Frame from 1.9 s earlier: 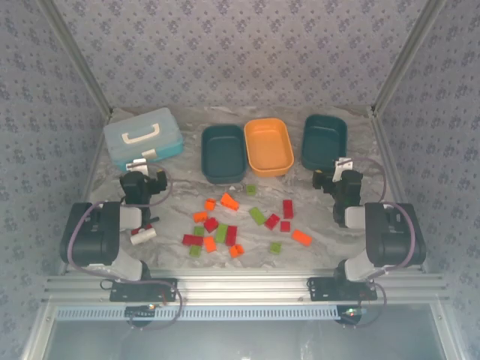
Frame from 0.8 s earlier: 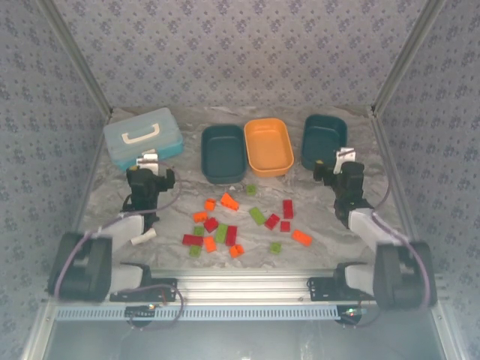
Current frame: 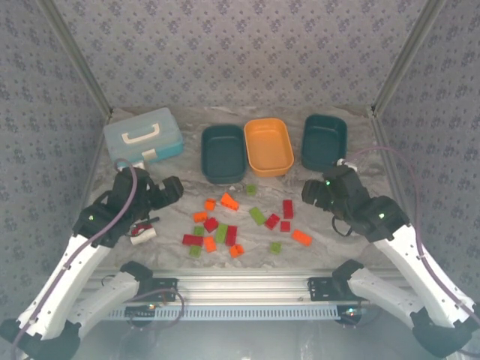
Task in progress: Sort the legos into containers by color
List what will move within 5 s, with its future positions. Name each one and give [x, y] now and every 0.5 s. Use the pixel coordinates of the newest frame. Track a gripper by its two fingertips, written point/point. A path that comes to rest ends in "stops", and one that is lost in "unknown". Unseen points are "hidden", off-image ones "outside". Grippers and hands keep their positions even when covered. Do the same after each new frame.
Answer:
long orange lego brick: [301, 238] hidden [301, 238] [309, 234] [312, 225] [319, 173] [320, 157] [321, 148] stops
robot's left gripper: [150, 196]/[177, 185] [178, 211]/[205, 207] [182, 208]/[209, 203] [183, 204]/[209, 200] [191, 206]/[215, 202] [208, 188]/[231, 182] [222, 150]/[244, 140] [223, 151]/[245, 142] [201, 165]/[225, 156] [172, 228]/[194, 217] [169, 254]/[177, 237]
robot's right gripper: [310, 188]/[335, 195] [300, 242]/[325, 244] [295, 239]/[317, 242] [303, 229]/[318, 233] [307, 229]/[315, 231] [317, 163]/[324, 166] [325, 135]/[332, 139] [318, 139]/[331, 145] [302, 120]/[322, 126] [261, 210]/[278, 202] [241, 232]/[257, 220]

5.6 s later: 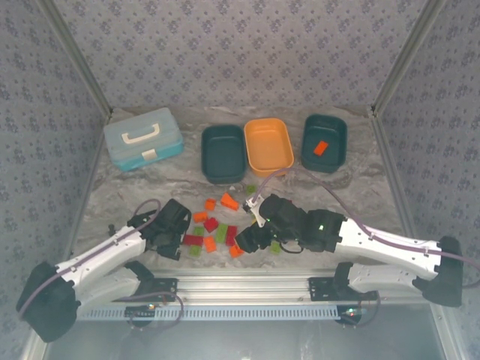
long red lego brick: [193, 240] [192, 228] [192, 215] [201, 192] [223, 154] [225, 158] stops
robot's left gripper: [178, 251]/[184, 230] [184, 247]/[189, 232] [182, 238]/[185, 229] [192, 178]/[197, 171] [215, 148]/[223, 145] [217, 150]/[230, 146] [210, 136]/[233, 127] [197, 166]/[224, 161] [193, 189]/[220, 187] [192, 194]/[219, 193] [184, 204]/[210, 201]
robot's right gripper: [238, 237]/[252, 225] [237, 237]/[252, 225] [237, 237]/[252, 225] [242, 198]/[260, 192] [252, 169]/[270, 170] [260, 174]/[277, 177] [264, 201]/[280, 200] [272, 243]/[294, 244] [268, 243]/[286, 246] [275, 246]/[283, 247] [272, 189]/[280, 191]

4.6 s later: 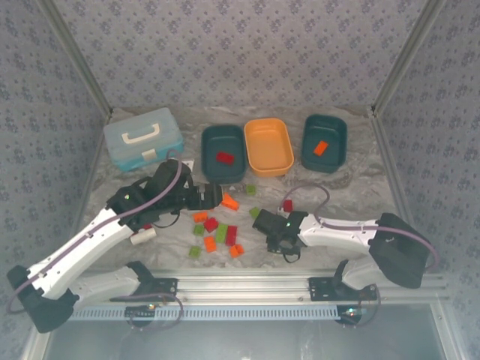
small green lego brick: [275, 247] hidden [268, 151] [269, 152] [269, 152] [269, 152] [269, 152] [269, 152] [269, 152] [269, 152] hidden
robot's left gripper: [191, 195]/[218, 193] [184, 208]/[210, 204] [185, 212]/[210, 207] [185, 215]/[210, 210] [180, 223]/[200, 216] [178, 254]/[199, 250] [183, 253]/[201, 251] [187, 254]/[199, 253] [197, 236]/[206, 235] [254, 159]/[262, 158] [259, 148]/[265, 147]
robot's right gripper: [275, 245]/[283, 247] [272, 167]/[280, 170] [267, 148]/[273, 149] [263, 149]/[276, 152] [255, 131]/[272, 133] [244, 221]/[261, 213] [243, 227]/[258, 219] [243, 225]/[259, 218] [258, 219]/[274, 214] [286, 211]/[304, 212] [290, 209]/[309, 211]

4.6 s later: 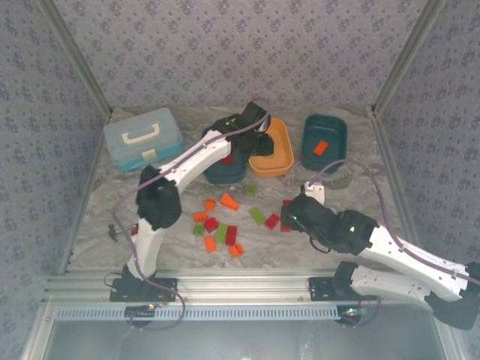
long red lego brick: [288, 209] [288, 209] [288, 209] [288, 209] [288, 209] [288, 209] hidden hidden [213, 167] stops
robot's left gripper: [261, 150]/[268, 150] [258, 149]/[265, 149] [259, 157]/[266, 157] [257, 162]/[272, 162] [254, 139]/[274, 136] [209, 180]/[228, 176] [171, 225]/[189, 217] [167, 226]/[185, 217] [171, 227]/[189, 219] [175, 230]/[192, 222] [182, 237]/[200, 235]
robot's right gripper: [287, 210]/[305, 211] [291, 209]/[309, 211] [291, 210]/[309, 213] [291, 209]/[311, 213] [284, 206]/[303, 210] [286, 210]/[294, 211] [241, 173]/[248, 173] [211, 167]/[217, 166] [207, 170]/[216, 169] [207, 158]/[221, 157] [228, 219]/[240, 212]

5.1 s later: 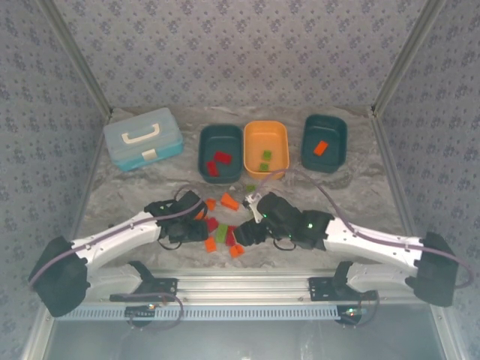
robot's left gripper: [184, 236]/[202, 234] [190, 231]/[204, 231] [193, 230]/[201, 230] [215, 188]/[223, 188] [260, 157]/[267, 158] [255, 163]/[263, 164] [255, 155]/[271, 156] [198, 147]/[217, 141] [169, 197]/[187, 190] [168, 202]/[186, 194] [175, 208]/[192, 201]
robot's right gripper: [235, 231]/[247, 223] [240, 228]/[254, 221] [241, 227]/[254, 220] [255, 214]/[269, 210] [284, 206]/[300, 207] [285, 208]/[301, 209] [270, 219]/[286, 217] [233, 244]/[253, 233] [225, 252]/[243, 243] [231, 254]/[244, 248] [233, 249]/[243, 244]

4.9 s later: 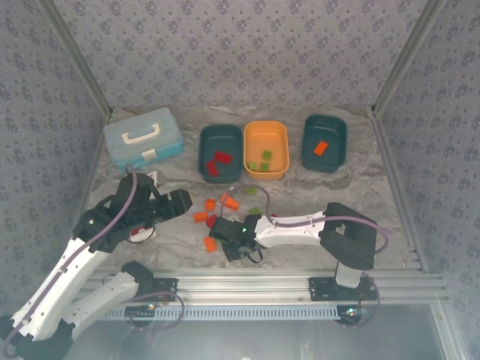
robot's left gripper: [171, 207]/[189, 199] [190, 201]/[206, 195] [220, 199]/[236, 195] [219, 196]/[236, 193] [217, 203]/[235, 200] [220, 210]/[239, 209] [244, 214]/[261, 214] [202, 213]/[221, 211] [203, 220]/[218, 220] [206, 221]/[219, 221] [208, 222]/[216, 222]
robot's right gripper: [232, 251]/[242, 247] [265, 189]/[275, 189] [320, 145]/[328, 149] [312, 148]/[322, 153] [311, 147]/[325, 154] [313, 127]/[329, 133] [302, 196]/[318, 199] [296, 208]/[312, 210] [290, 212]/[305, 213] stops

